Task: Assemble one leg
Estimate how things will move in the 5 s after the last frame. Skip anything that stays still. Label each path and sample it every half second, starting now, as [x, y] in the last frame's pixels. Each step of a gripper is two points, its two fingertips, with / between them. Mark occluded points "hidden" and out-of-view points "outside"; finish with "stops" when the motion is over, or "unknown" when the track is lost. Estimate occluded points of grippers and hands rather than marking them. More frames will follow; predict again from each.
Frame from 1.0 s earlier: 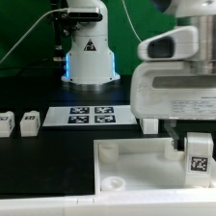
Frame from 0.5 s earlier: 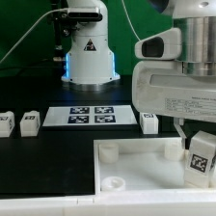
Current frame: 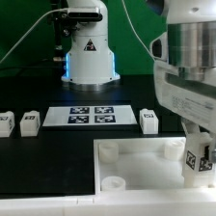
robot gripper: [192, 146]/[209, 159] [196, 148]/[207, 162] [184, 147]/[214, 161] [172, 150]/[214, 156] [180, 152]/[214, 154] [186, 151]/[208, 156] [192, 149]/[198, 158] [197, 148]/[188, 160] [197, 146]/[184, 159] [196, 143]/[182, 157] [195, 141]/[181, 156]

